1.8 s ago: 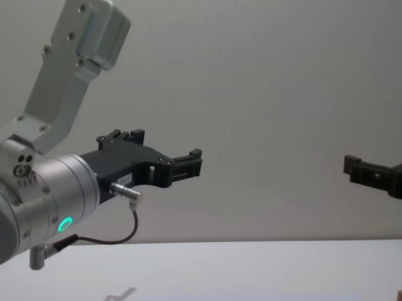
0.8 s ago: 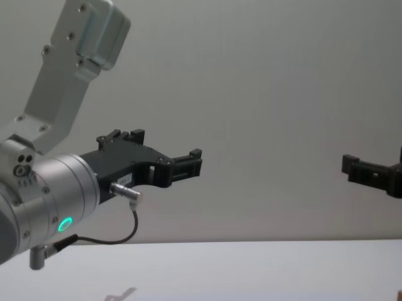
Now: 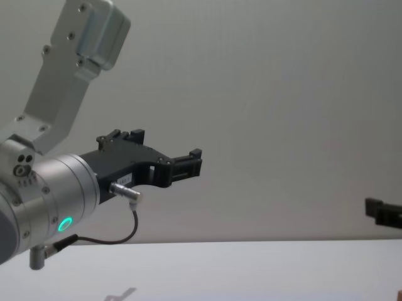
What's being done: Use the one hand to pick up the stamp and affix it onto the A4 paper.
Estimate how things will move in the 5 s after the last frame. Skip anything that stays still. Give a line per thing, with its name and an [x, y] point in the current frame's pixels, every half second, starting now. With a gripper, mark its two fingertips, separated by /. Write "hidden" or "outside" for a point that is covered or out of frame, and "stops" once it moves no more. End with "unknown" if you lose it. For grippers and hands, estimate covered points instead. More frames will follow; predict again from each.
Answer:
brown wooden stamp: [401, 297] [401, 297] [401, 297] [401, 297] [401, 297] [401, 297] [401, 297] hidden [400, 287] [373, 258] [349, 267]
right gripper: [369, 207]/[401, 189] [386, 238]/[401, 220] [398, 260]/[401, 244] [401, 279]/[401, 264] [396, 291]/[401, 278] [393, 300]/[401, 290] [396, 300]/[401, 293] outside [397, 283]/[401, 277] [363, 249]/[378, 244] [338, 259]/[354, 254]

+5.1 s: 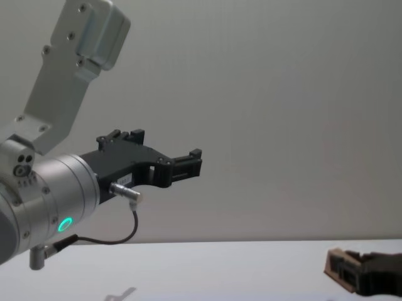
brown wooden stamp: [344, 270] [336, 290] [334, 298] [334, 299] [333, 292] [333, 254] [350, 229] [387, 237] hidden hidden hidden
right gripper: [333, 263]/[349, 258] [324, 284]/[340, 278] [322, 294]/[338, 287] [322, 297]/[338, 291] [322, 289]/[338, 283] [322, 247]/[338, 242] [340, 221]/[357, 216] [379, 230]/[394, 223] outside outside outside

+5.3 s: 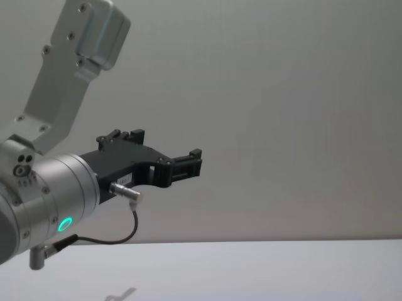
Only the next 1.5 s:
right gripper: outside outside [393, 287]/[401, 271] [391, 270]/[401, 253]

